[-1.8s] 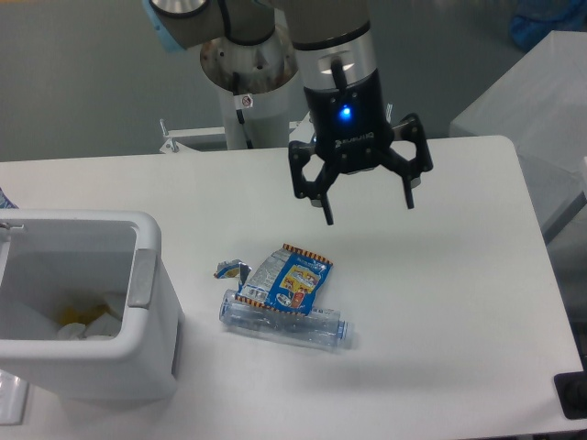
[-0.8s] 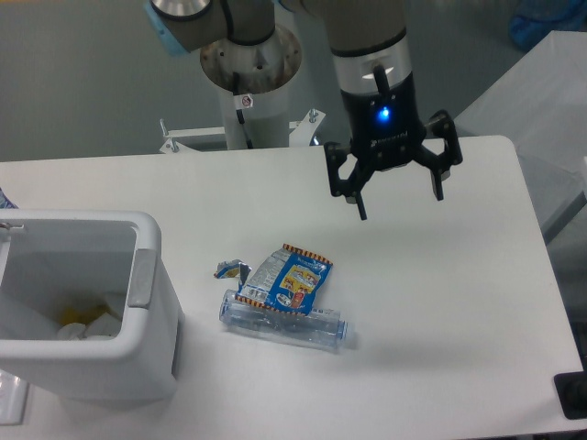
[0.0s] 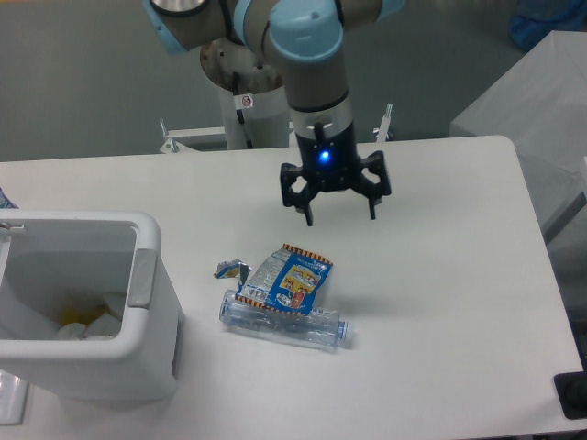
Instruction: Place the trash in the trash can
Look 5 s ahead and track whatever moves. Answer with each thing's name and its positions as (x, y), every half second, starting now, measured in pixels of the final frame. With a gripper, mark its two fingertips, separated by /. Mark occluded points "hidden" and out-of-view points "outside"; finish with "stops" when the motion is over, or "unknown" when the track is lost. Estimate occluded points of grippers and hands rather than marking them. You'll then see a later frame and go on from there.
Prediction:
gripper: (372, 215)/(315, 221) (310, 243)/(258, 240) (280, 262)/(234, 254) (277, 265)/(232, 256) (273, 274)/(228, 266) (276, 279)/(231, 271) (280, 278)/(236, 271) (262, 278)/(257, 277) (261, 277)/(261, 277) (259, 271)/(259, 271) (256, 250)/(256, 250)

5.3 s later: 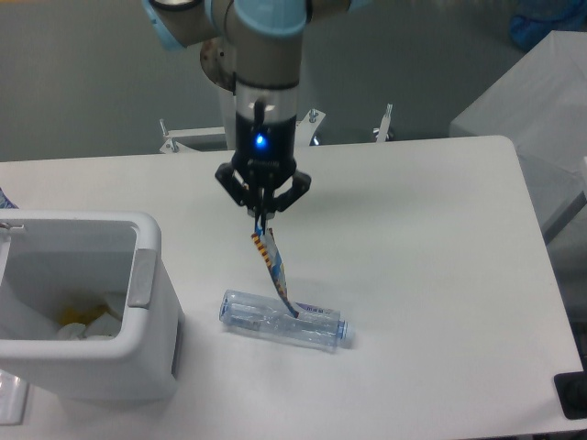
blue snack wrapper: (274, 268) (295, 243) (262, 220) (140, 226) (94, 254) (73, 283) (83, 306) (100, 321) stops
gripper: (261, 229)/(261, 229) (274, 201)/(274, 201) (243, 178)/(243, 178) (108, 169)/(106, 168) (58, 187)/(53, 185) (50, 232)/(40, 228) (61, 264)/(40, 257) (89, 268)/(30, 250) (118, 272)/(57, 257) (289, 270)/(217, 275) (366, 268)/(296, 281)

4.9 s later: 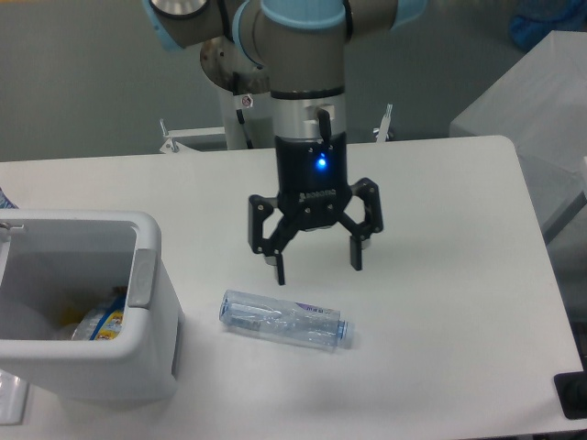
clear plastic bottle: (285, 320) (285, 320) (285, 320) (285, 320) (285, 320) (285, 320) (285, 321) (285, 322) (285, 322) (284, 319) (277, 310)
gripper: (354, 265)/(285, 279) (396, 297)/(329, 293) (368, 316)/(322, 289) (323, 328)/(293, 289) (278, 322)/(261, 277) (257, 324)/(241, 280) (247, 335)/(230, 292) (249, 339)/(232, 297) (257, 343)/(240, 303) (256, 343)/(239, 305) (256, 342)/(241, 311)

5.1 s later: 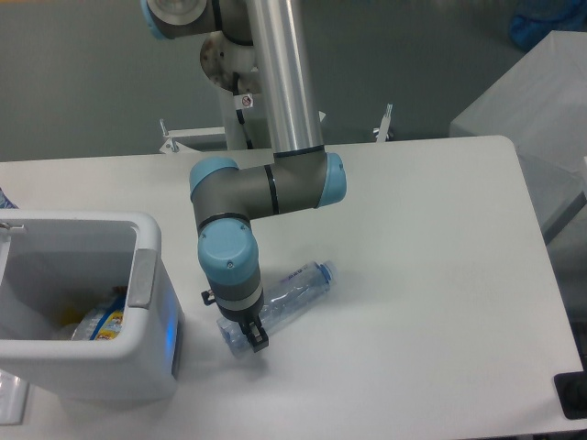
clear plastic bottle: (275, 307) (276, 309) (280, 311) (293, 314) (317, 326) (324, 349) (324, 370) (303, 353) (207, 318) (95, 292) (37, 283)
gripper: (256, 342)/(241, 311) (256, 341)/(242, 314) (258, 342)/(244, 315) (271, 349)/(255, 322) (305, 364)/(282, 339) (322, 390)/(290, 368) (344, 418)/(300, 401) (335, 395)/(281, 383) (245, 331)/(183, 319) (106, 327)/(46, 308) (25, 314)/outside

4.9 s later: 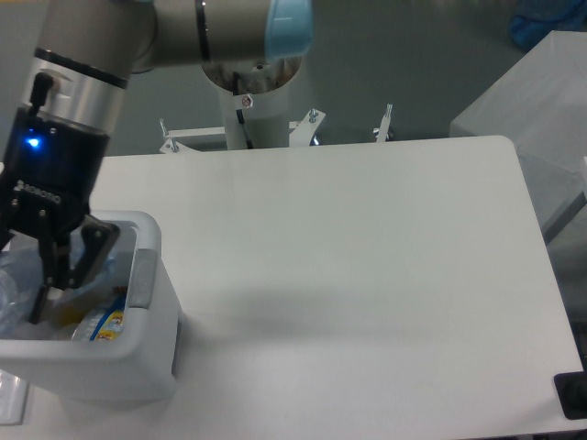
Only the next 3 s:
clear plastic bottle: (39, 282) (29, 284) (32, 287) (65, 307) (93, 326) stops
gripper: (40, 316)/outside (35, 322)/outside (42, 320)/outside (50, 323)/outside (60, 324)/(3, 303) (118, 324)/(40, 299) (278, 313)/(192, 300)

